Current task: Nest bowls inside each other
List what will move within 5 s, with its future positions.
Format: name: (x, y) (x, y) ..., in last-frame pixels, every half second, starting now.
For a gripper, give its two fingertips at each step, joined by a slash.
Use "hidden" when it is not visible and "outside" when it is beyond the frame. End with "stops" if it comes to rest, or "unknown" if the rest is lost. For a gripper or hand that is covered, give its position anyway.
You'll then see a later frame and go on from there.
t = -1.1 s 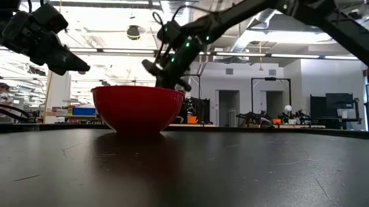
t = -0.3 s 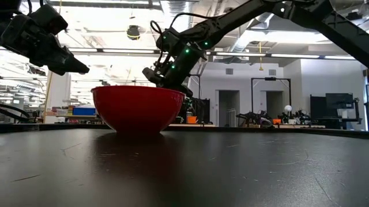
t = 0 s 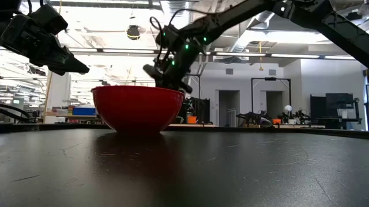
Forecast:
left gripper: (89, 69)/(88, 71) (89, 69)/(88, 71) (91, 67)/(89, 69) (89, 41)/(88, 44) (89, 34)/(88, 37) (91, 47)/(90, 49) (92, 53)/(91, 55) stops
right gripper: (155, 108)/(161, 110) (158, 68)/(163, 71) (197, 70)/(199, 71) (235, 67)/(237, 65) (261, 75)/(262, 72) (271, 89)/(272, 86) (281, 82)/(282, 80) stops

